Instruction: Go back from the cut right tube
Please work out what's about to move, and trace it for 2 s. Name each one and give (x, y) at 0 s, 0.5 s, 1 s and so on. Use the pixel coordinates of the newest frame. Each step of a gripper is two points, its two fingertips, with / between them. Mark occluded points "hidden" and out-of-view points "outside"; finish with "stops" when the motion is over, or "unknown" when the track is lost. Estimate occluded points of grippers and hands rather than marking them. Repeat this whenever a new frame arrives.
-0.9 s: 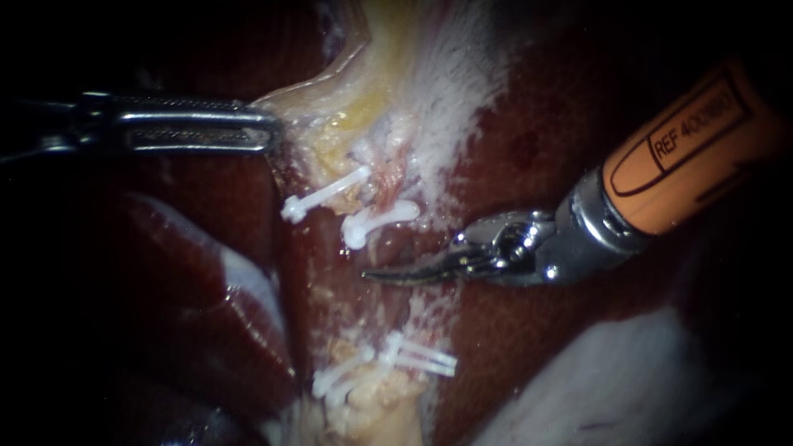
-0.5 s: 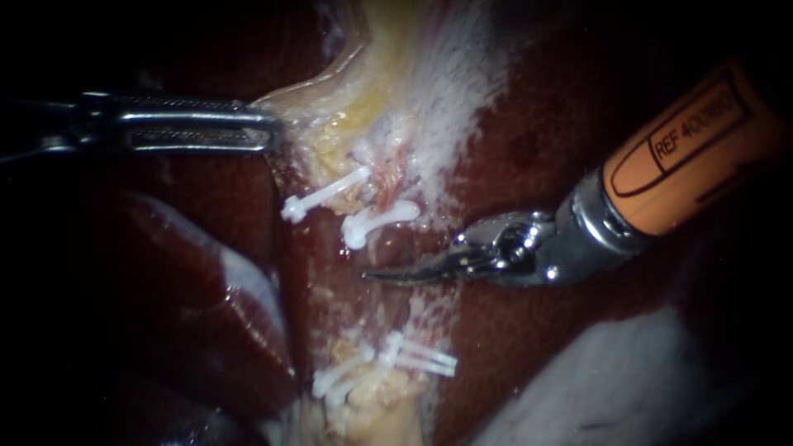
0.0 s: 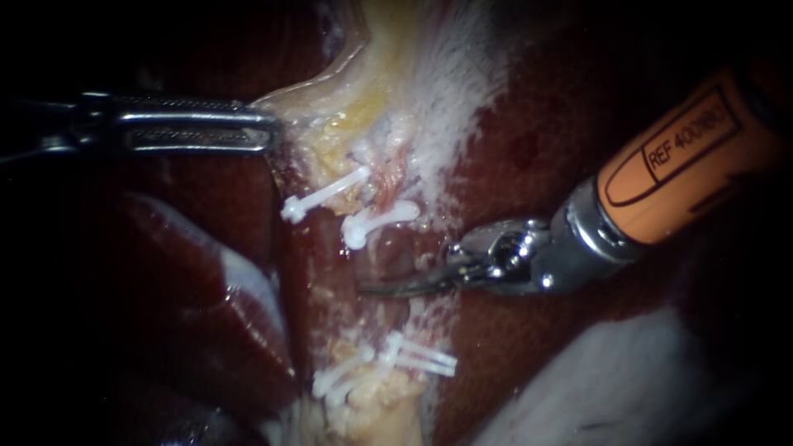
left gripper: (281, 134)/(276, 124) (277, 135)/(272, 124) (273, 136)/(268, 125) (282, 142)/(276, 131) (293, 148)/(286, 137)
right gripper: (357, 289)/(359, 294) (393, 271)/(399, 298) (430, 253)/(438, 302) (455, 234)/(469, 291) (478, 215)/(497, 278)

